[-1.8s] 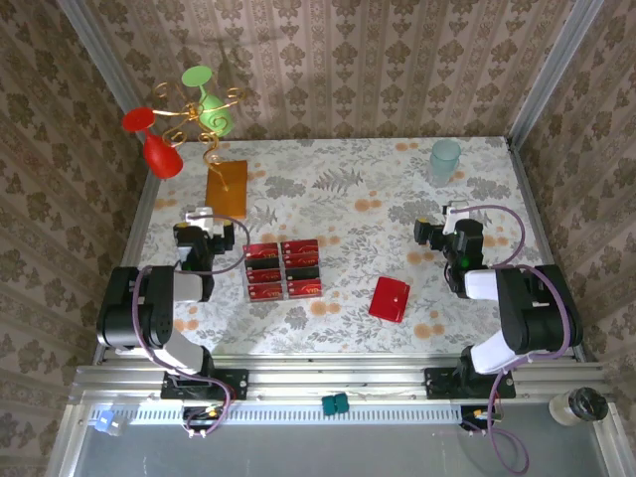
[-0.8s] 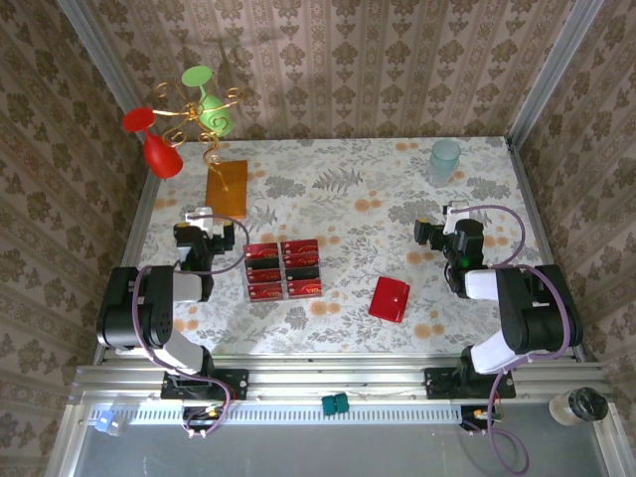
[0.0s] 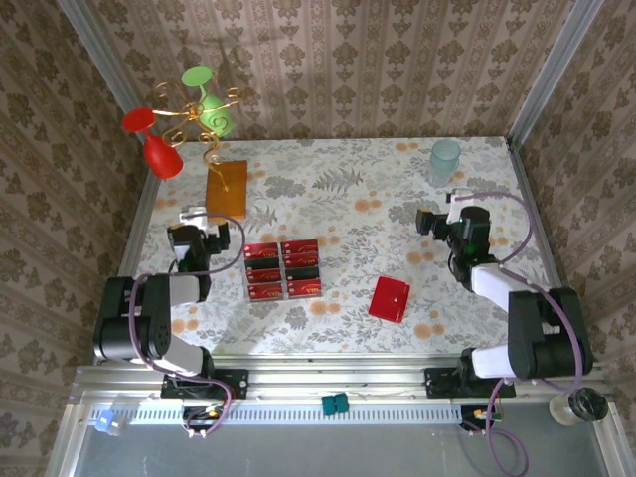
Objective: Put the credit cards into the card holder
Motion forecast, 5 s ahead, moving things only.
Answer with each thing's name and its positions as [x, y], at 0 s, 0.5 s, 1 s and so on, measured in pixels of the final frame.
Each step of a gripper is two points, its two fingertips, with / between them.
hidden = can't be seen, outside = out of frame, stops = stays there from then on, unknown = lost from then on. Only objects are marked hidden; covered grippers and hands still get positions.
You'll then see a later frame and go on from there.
clear tiered stand with red and black cards: [282, 270] [282, 270] [282, 270] [282, 270] [285, 268] [304, 254] [334, 232] [342, 227] [349, 222] [355, 219] [355, 219]
robot's left gripper: [183, 225]/[218, 222] [164, 207]/[198, 189] [215, 272]/[243, 256] [232, 270]/[258, 256] [242, 267]/[269, 255] [263, 251]/[290, 241] [305, 216]/[332, 209] [312, 209]/[339, 203] [288, 203]/[315, 196] [288, 243]/[318, 239] [296, 246]/[326, 243]
robot's right gripper: [424, 209]/[458, 209] [419, 192]/[448, 200] [335, 277]/[362, 265] [324, 298]/[350, 282] [321, 294]/[347, 278] [336, 275]/[363, 263] [372, 243]/[401, 239] [378, 238]/[407, 236] [389, 255]/[417, 259] [400, 308]/[413, 314] [393, 306]/[406, 314]

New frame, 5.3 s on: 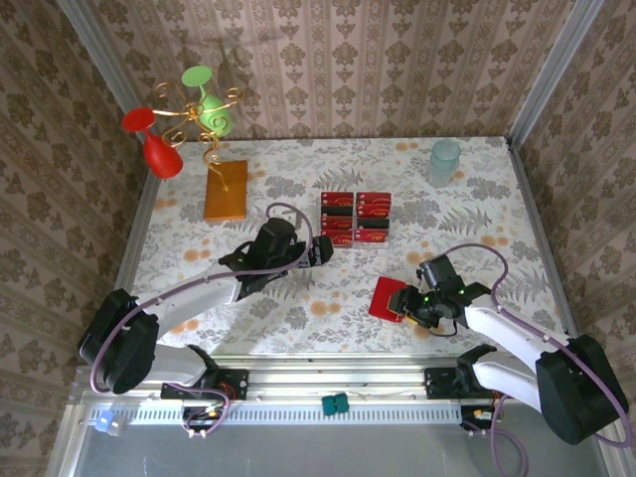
red card holder wallet: [390, 299] [390, 299] [382, 292] [343, 262] [312, 247] [311, 245] [311, 244] [314, 247] [314, 248] [314, 243] [316, 235]
robot's left gripper: [297, 247]/[328, 244] [297, 248]/[328, 245] [298, 250]/[329, 247] [294, 231]/[319, 223] [301, 238]/[317, 228] [303, 227]/[312, 221] [307, 225]/[307, 225] [310, 230]/[312, 229] [307, 228]/[308, 227] [309, 226]/[310, 225] [308, 216]/[309, 215]
robot's right gripper: [391, 307]/[405, 314] [391, 307]/[402, 314] [390, 303]/[391, 303] [352, 261]/[352, 262] [322, 257]/[323, 257] [322, 256]/[322, 257] [323, 255]/[328, 258] [319, 242]/[339, 243] [316, 251]/[335, 249] [363, 250]/[378, 251] [337, 235]/[356, 241]

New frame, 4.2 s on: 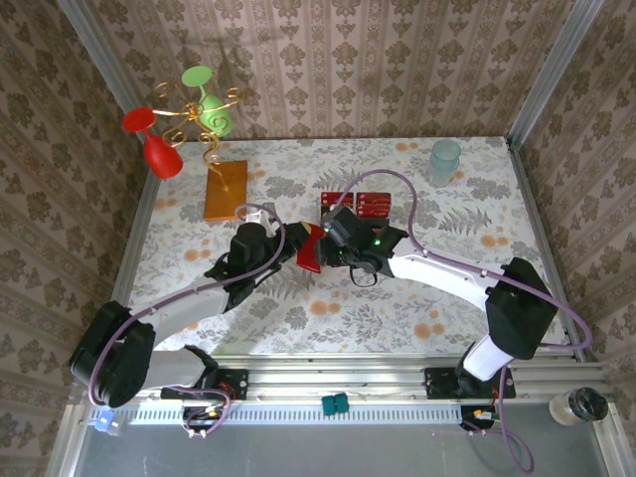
red card holder wallet: [313, 248] [315, 240] [317, 231] [318, 224] [319, 220] [319, 216] [320, 221] [322, 227] [324, 262] [326, 277] [327, 279]
robot's left gripper: [307, 228]/[308, 227] [308, 224]/[309, 223] [309, 212]/[310, 211] [310, 204]/[310, 203] [310, 201]/[311, 200] [311, 197]/[311, 196] [315, 198]/[315, 197] [312, 214]/[316, 205] [310, 245]/[318, 236] [303, 264]/[318, 259] [293, 280]/[312, 280]
robot's right gripper: [322, 250]/[338, 248] [364, 246]/[382, 248] [328, 233]/[344, 240] [333, 220]/[341, 226] [331, 218]/[333, 221] [329, 218]/[331, 220] [335, 221]/[335, 222] [338, 230]/[339, 231] [346, 261]/[346, 262] [351, 280]/[352, 280] [352, 281]/[353, 281]

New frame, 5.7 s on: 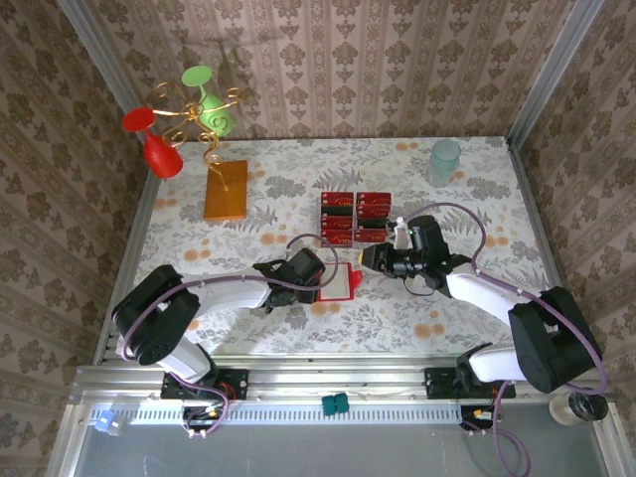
robot's left gripper: [292, 284]/[311, 287] [290, 283]/[308, 285] [284, 281]/[303, 283] [278, 285]/[297, 287] [277, 286]/[296, 287] [276, 282]/[295, 283] [285, 278]/[300, 279] [286, 280]/[301, 282] [296, 265]/[313, 266] [312, 260]/[329, 260] [300, 281]/[316, 280]
robot's right gripper: [359, 259]/[366, 263] [350, 271]/[351, 272] [359, 278]/[360, 279] [359, 277]/[360, 277] [325, 258]/[326, 258] [312, 273]/[312, 273] [311, 272]/[312, 272] [330, 257]/[331, 257] [339, 268]/[339, 268] stops

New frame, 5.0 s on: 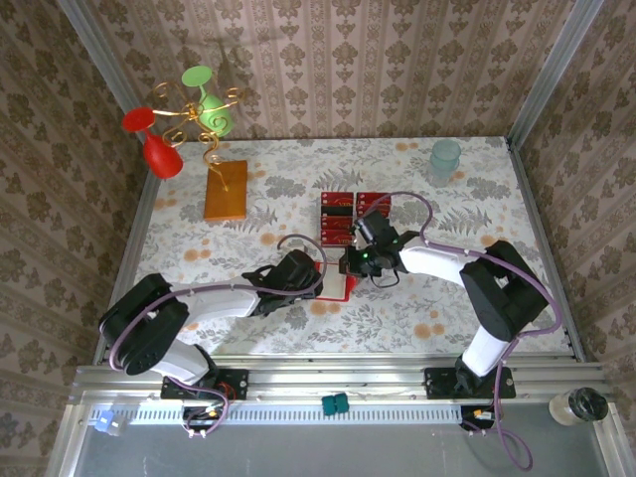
robot's left gripper: [300, 281]/[316, 280] [299, 279]/[318, 279] [299, 281]/[319, 282] [301, 279]/[322, 280] [303, 281]/[320, 283] [304, 282]/[317, 284] [304, 283]/[317, 284] [303, 282]/[317, 284] [290, 273]/[309, 274] [265, 271]/[285, 269] [265, 277]/[285, 275]
robot's right gripper: [341, 270]/[342, 270] [339, 272]/[340, 272] [334, 271]/[334, 271] [331, 271]/[332, 271] [331, 271]/[332, 271] [325, 265]/[338, 267] [323, 267]/[337, 270] [319, 266]/[333, 270] [306, 261]/[320, 265] [290, 265]/[307, 270] [289, 262]/[306, 268]

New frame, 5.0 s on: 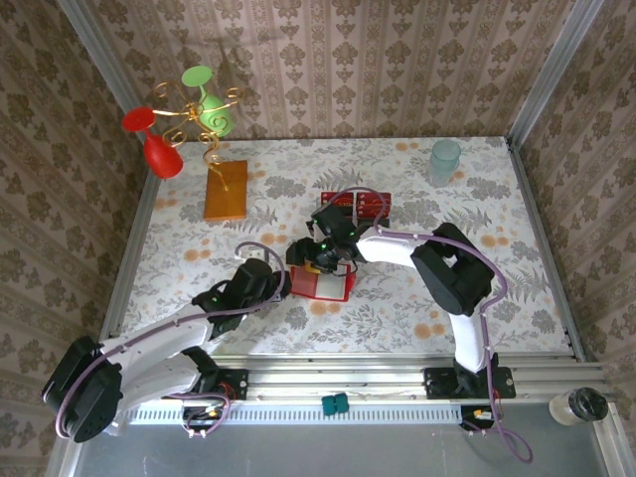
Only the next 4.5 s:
robot's left gripper: [265, 277]/[285, 275] [271, 273]/[291, 272] [274, 276]/[295, 276] [275, 280]/[295, 280] stops
robot's right gripper: [289, 262]/[306, 268] [307, 265]/[311, 266] [309, 271]/[310, 271] [308, 259]/[317, 261] [325, 226]/[337, 221] [332, 237]/[340, 228] [334, 235]/[339, 228] [335, 232]/[335, 231] [335, 228]/[336, 227] [332, 231]/[337, 221]

